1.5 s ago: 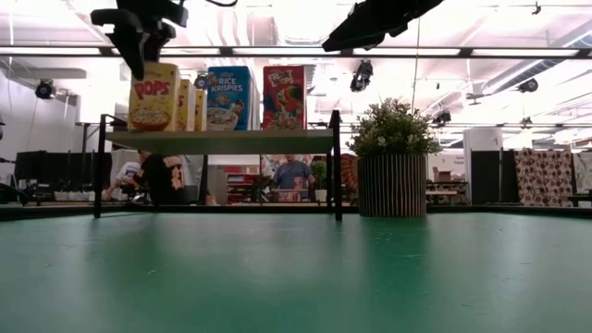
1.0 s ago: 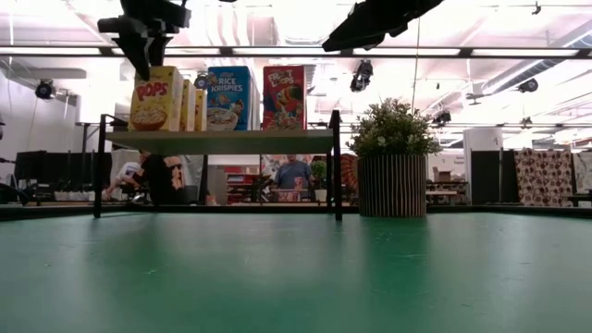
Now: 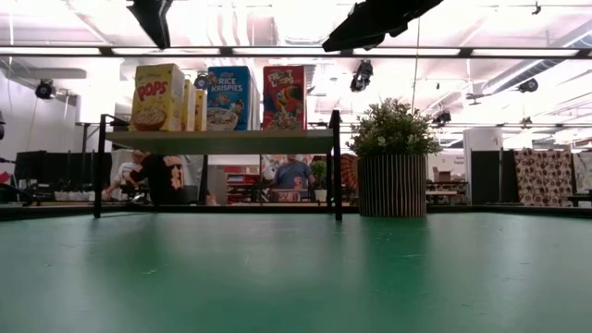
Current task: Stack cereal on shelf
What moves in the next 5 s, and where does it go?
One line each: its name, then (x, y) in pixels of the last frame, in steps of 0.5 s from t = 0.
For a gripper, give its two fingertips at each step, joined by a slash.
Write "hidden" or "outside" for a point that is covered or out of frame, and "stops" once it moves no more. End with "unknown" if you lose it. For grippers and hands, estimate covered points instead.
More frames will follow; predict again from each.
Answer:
robot's left gripper: (168, 49)/(164, 51) (186, 21)/(186, 23) (177, 68)/(177, 69) (177, 74)/(177, 74) (182, 72)/(182, 72) (181, 70)/(181, 70) (180, 68)/(180, 68) (187, 17)/(187, 17) (168, 8)/(168, 8) (123, 9)/(123, 9) (92, 30)/(92, 30)
robot's right gripper: (333, 39)/(326, 47) (334, 41)/(326, 49) (333, 40)/(326, 48) (334, 40)/(326, 48) (334, 40)/(326, 48) (334, 40)/(326, 48) (334, 40)/(326, 48) (327, 32)/(321, 42) (336, 58)/(334, 62) (375, 42)/(372, 43) (433, 38)/(429, 40)

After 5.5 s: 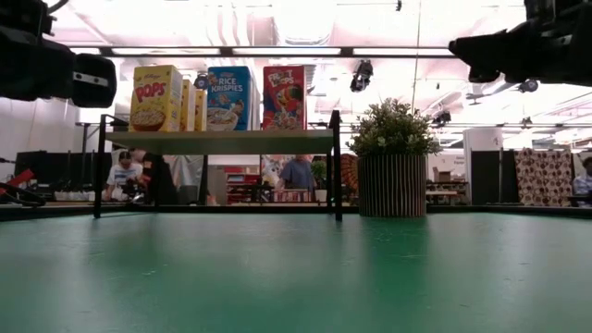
robot's right gripper: (456, 40)/(452, 42) (458, 32)/(454, 34) (472, 22)/(468, 24) (473, 34)/(469, 35) (455, 62)/(455, 64) stops

